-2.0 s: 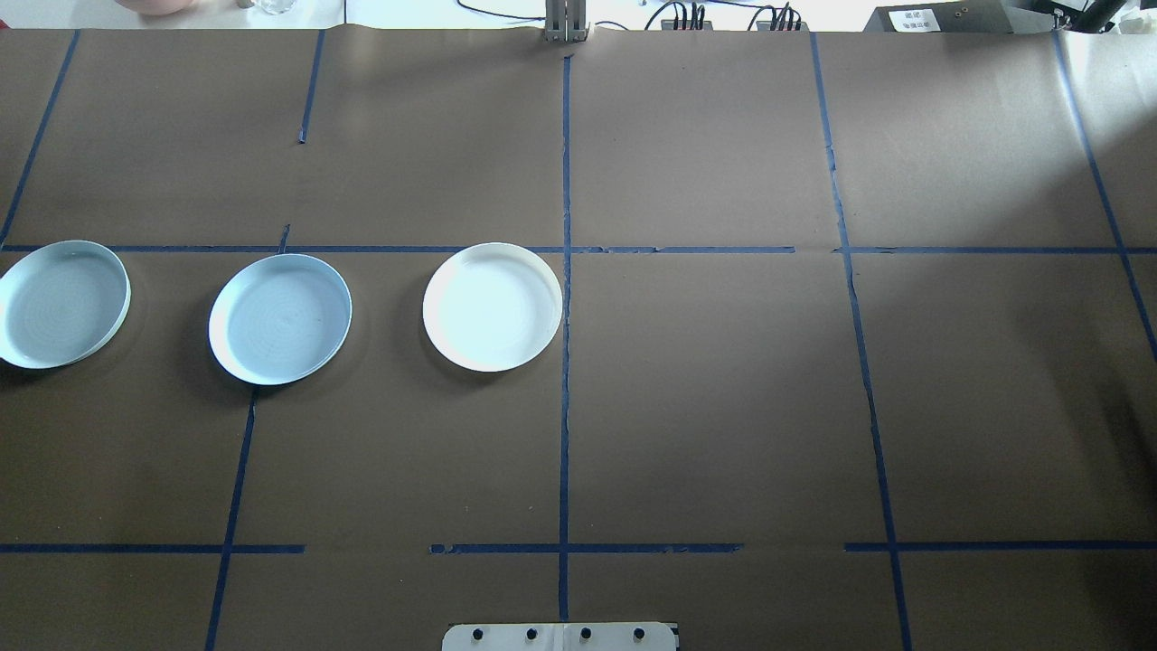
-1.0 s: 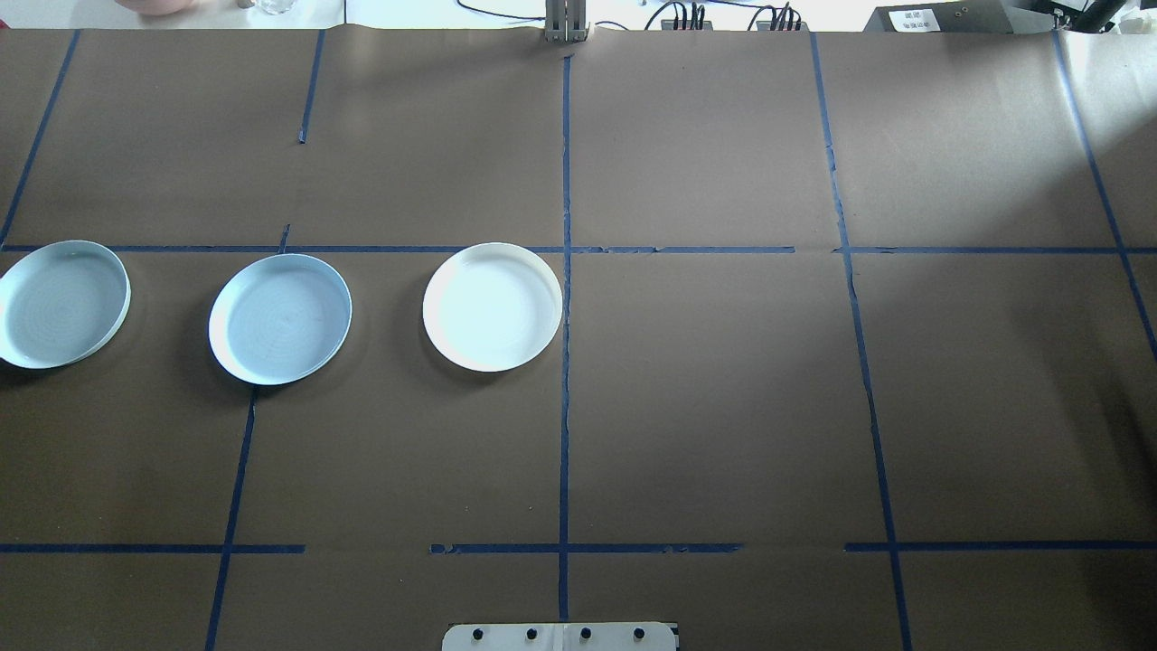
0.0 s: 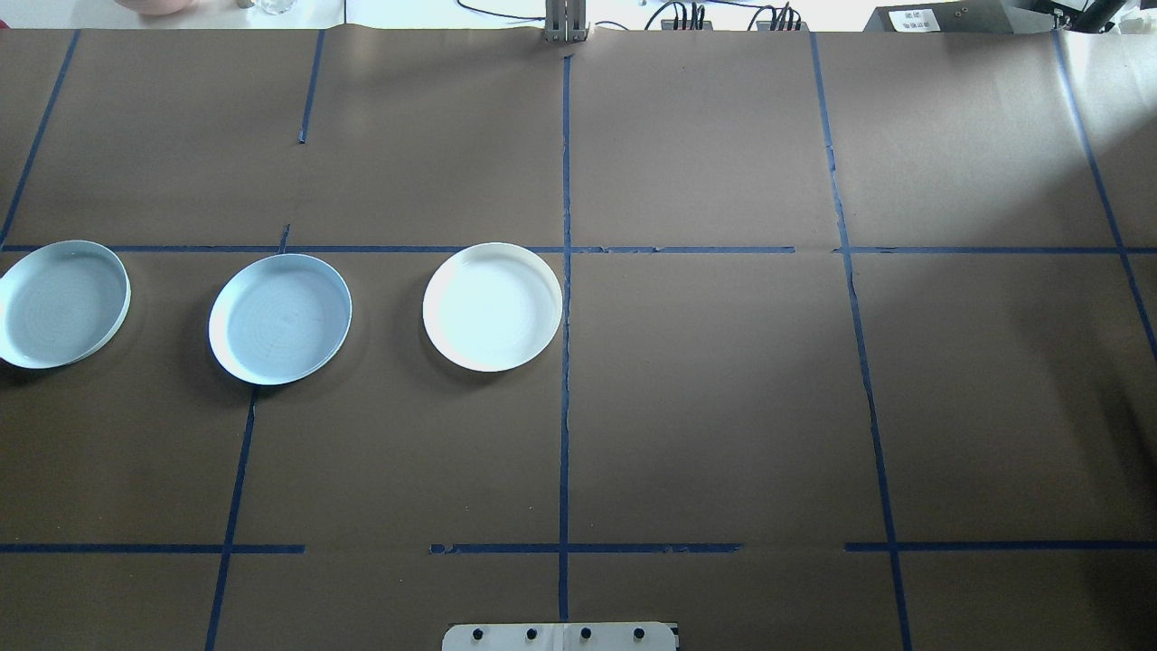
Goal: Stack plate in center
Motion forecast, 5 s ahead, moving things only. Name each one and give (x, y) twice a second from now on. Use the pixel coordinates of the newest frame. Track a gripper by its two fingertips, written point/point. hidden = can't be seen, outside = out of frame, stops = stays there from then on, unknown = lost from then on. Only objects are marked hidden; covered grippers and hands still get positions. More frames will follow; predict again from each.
pale blue plate: (60, 304) (60, 304) (60, 304) (60, 304) (60, 304) (55, 307) (49, 303) (74, 279) (174, 275) (252, 302) (272, 301)
black robot gripper: outside (29, 288)/(0, 311) (50, 289)/(12, 313) (38, 302)/(5, 323) (24, 312)/(7, 324) (16, 316)/(9, 324) outside outside (115, 288)/(110, 295) (196, 315)/(190, 320) (216, 315)/(210, 321)

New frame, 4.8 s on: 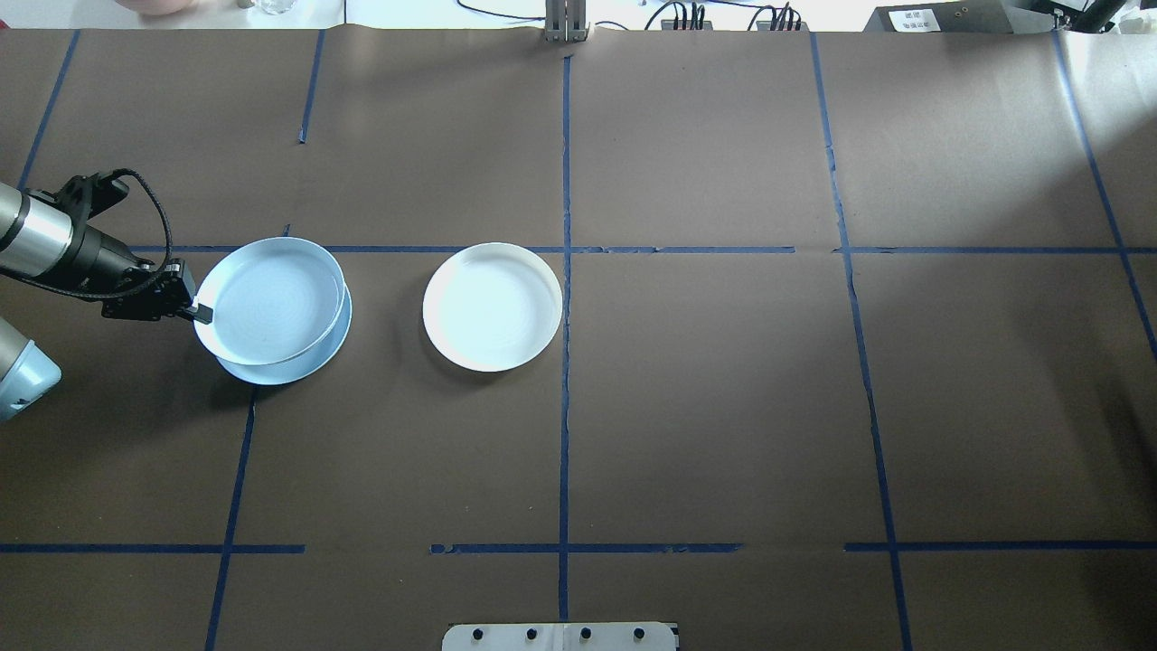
black robot gripper: (213, 315)/(208, 320) (220, 316)/(214, 323) (220, 319)/(214, 325) (215, 322)/(210, 328) (220, 321)/(204, 334) (247, 301)/(209, 321) (329, 272)/(287, 297) (401, 289)/(358, 314) (446, 297)/(402, 323) (452, 307)/(431, 321) (448, 312)/(440, 319)

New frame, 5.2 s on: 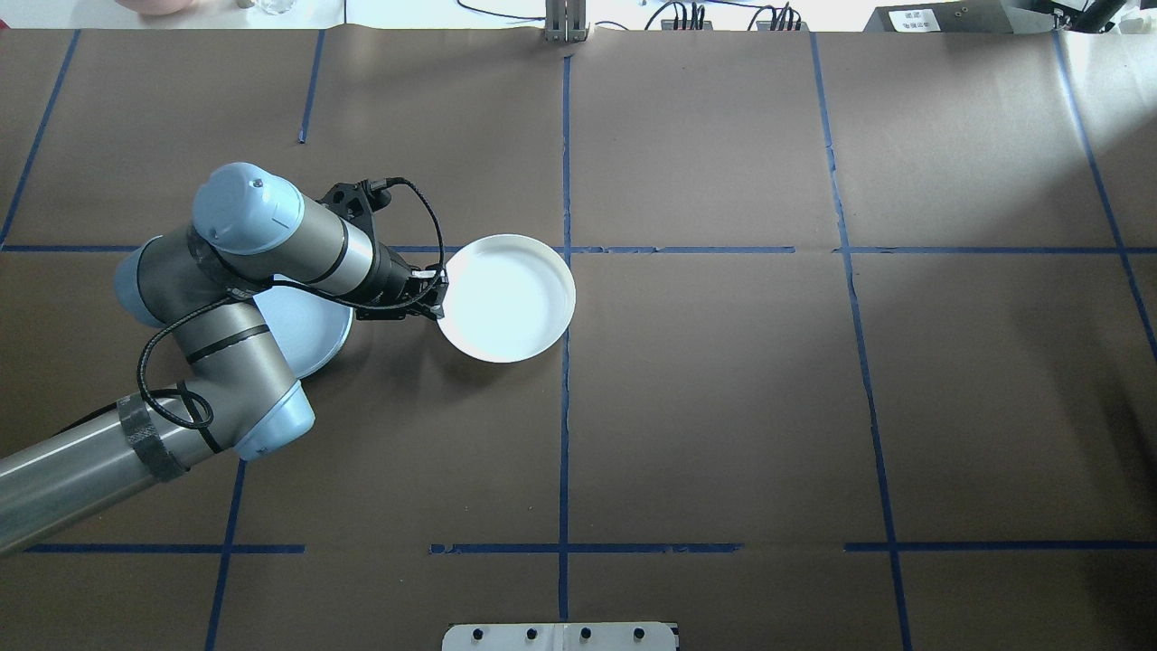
white plate: (504, 298) (439, 287) (332, 287) (284, 282) (270, 290) (264, 299) (267, 301) (280, 316) stops
black robot gripper: (445, 313)/(439, 318) (375, 300)/(369, 306) (266, 290)/(260, 297) (218, 282)/(212, 289) (202, 290)/(196, 296) (196, 299)/(190, 306) (199, 300)/(193, 308) (208, 297)/(187, 310) (157, 281)/(117, 293) (87, 264)/(42, 273) outside

